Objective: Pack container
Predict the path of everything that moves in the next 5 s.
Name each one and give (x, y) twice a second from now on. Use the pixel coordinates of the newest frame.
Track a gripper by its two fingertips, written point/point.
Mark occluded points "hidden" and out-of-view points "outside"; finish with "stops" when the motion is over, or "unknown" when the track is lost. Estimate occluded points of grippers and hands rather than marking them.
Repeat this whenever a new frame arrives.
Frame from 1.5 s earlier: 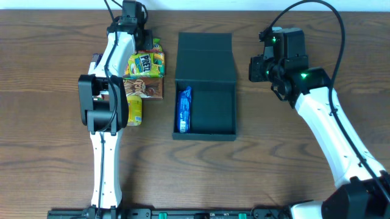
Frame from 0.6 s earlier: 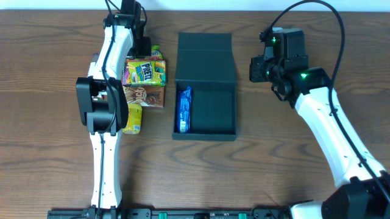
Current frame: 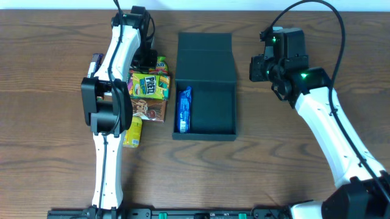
green gummy candy bag: (149, 69) (149, 70) (149, 70) (149, 71) (150, 71) (150, 72) (149, 74) (149, 72) (149, 66) (147, 57) (184, 78)
robot's left gripper: (145, 72)/(146, 72) (143, 60)/(143, 60) (152, 78)/(153, 78) (152, 64)/(158, 66) (141, 66)/(166, 70) (140, 67)/(164, 72) (149, 71)/(155, 72) (148, 70)/(152, 71) (146, 54)/(148, 54) (138, 35)/(139, 36) (182, 59)/(182, 59)
robot's right gripper: (256, 61)/(256, 61) (256, 59)/(256, 59) (256, 59)/(256, 59) (256, 58)/(256, 58) (256, 58)/(256, 58) (256, 58)/(256, 58) (256, 58)/(256, 58) (256, 58)/(256, 58) (256, 58)/(256, 58) (271, 56)/(271, 56) (283, 56)/(283, 56)

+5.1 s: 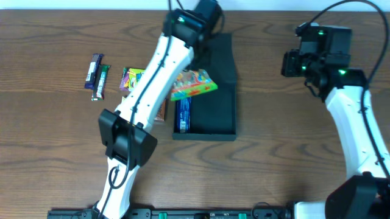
green gummy candy bag: (193, 83) (204, 103) (212, 117) (213, 114) (213, 111) stops
robot's left gripper: (192, 64)/(192, 64) (221, 94)/(222, 95) (216, 107)/(222, 110) (189, 67)/(213, 73) (134, 44)/(162, 42) (134, 46)/(163, 45) (134, 46)/(163, 45) (134, 46)/(163, 45) (133, 46)/(163, 45) (133, 46)/(164, 45) (129, 47)/(160, 47)
robot's right gripper: (285, 56)/(285, 56) (293, 69)/(293, 69) (294, 76)/(294, 76) (285, 84)/(285, 84) (228, 109)/(228, 109) (221, 117)/(221, 117) (222, 113)/(222, 113) (215, 103)/(215, 103) (217, 111)/(217, 111) (216, 109)/(216, 109) (219, 88)/(219, 88)

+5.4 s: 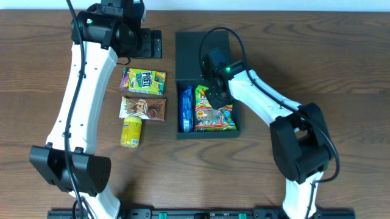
green Pretz box: (143, 82) (143, 82) (143, 82) (143, 82) (143, 82) (143, 82) (143, 81) (143, 81) (143, 82) (144, 68) (153, 61)
robot's left gripper: (129, 48)/(160, 48) (126, 51)/(157, 52) (130, 68)/(158, 69) (135, 68)/(159, 80) (135, 55)/(149, 79) (136, 59)/(139, 85) (139, 64)/(140, 90) (143, 66)/(144, 92) (144, 73)/(144, 92) (142, 61)/(145, 79) (142, 43)/(152, 60)
robot's right gripper: (220, 101)/(220, 101) (221, 99)/(221, 99) (255, 60)/(256, 60) (267, 57)/(267, 57) (266, 59)/(266, 59) (260, 61)/(270, 59) (246, 71)/(262, 63) (246, 71)/(262, 62) (246, 71)/(262, 62) (247, 70)/(262, 62) (268, 65)/(284, 60)

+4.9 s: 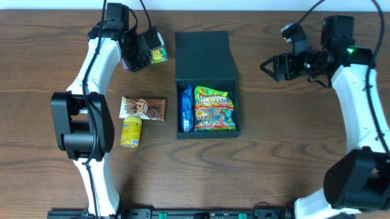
green Pretz box: (144, 55) (178, 75) (211, 95) (224, 105) (220, 107) (217, 108) (217, 107) (219, 108) (227, 108) stops
robot's left gripper: (140, 44)/(147, 62) (168, 49)/(180, 67) (211, 86)/(225, 104) (210, 101)/(229, 106) (207, 101)/(230, 100) (211, 99)/(226, 99) (205, 101)/(206, 101) (206, 104)/(207, 104) (213, 108)/(213, 108) (165, 80)/(166, 80) (132, 87)/(159, 76)
robot's right gripper: (262, 66)/(278, 60) (276, 60)/(294, 55) (279, 57)/(298, 52) (278, 58)/(298, 52) stops

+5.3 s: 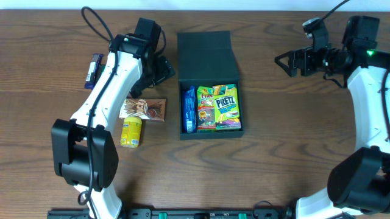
brown Pocky box: (143, 109) (143, 109) (143, 109) (143, 109) (143, 109) (143, 109) (146, 104) (151, 91) (157, 78) (188, 89) (210, 105)
robot's left gripper: (142, 91)/(167, 76) (153, 114)/(166, 88) (155, 121)/(163, 95) (146, 119)/(154, 94) (145, 122)/(152, 96) (144, 121)/(151, 95) (146, 121)/(153, 100) (145, 116)/(153, 100) (144, 81)/(156, 70) (196, 90)/(213, 87) (212, 96)/(228, 96)
robot's right gripper: (276, 59)/(297, 52) (276, 59)/(297, 52) (275, 59)/(298, 52) (275, 59)/(298, 52) (275, 60)/(297, 54) (275, 60)/(297, 54) (275, 60)/(297, 54) (275, 60)/(297, 53) (278, 60)/(298, 54) (294, 59)/(315, 56) (294, 60)/(316, 56)

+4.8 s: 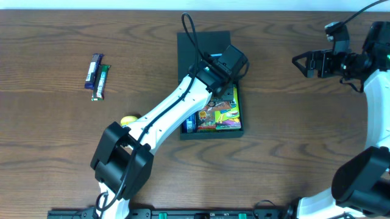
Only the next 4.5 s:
brown Pocky box: (210, 100) (210, 110) (206, 111) (206, 109) stops
robot's left gripper: (209, 92)/(226, 92) (215, 103)/(232, 104) (213, 100)/(241, 102) (192, 85)/(209, 84) (201, 97)/(202, 97) (209, 106)/(209, 107) (216, 101)/(217, 101) (176, 66)/(176, 66) (167, 62)/(167, 62) (167, 62)/(167, 62)
robot's right gripper: (294, 59)/(316, 56) (293, 60)/(316, 56) (293, 62)/(315, 59) (293, 62)/(315, 59) (293, 61)/(315, 58) (293, 61)/(315, 57) (293, 62)/(315, 59) (250, 81)/(269, 71) (208, 106)/(218, 96) (206, 107)/(217, 99)

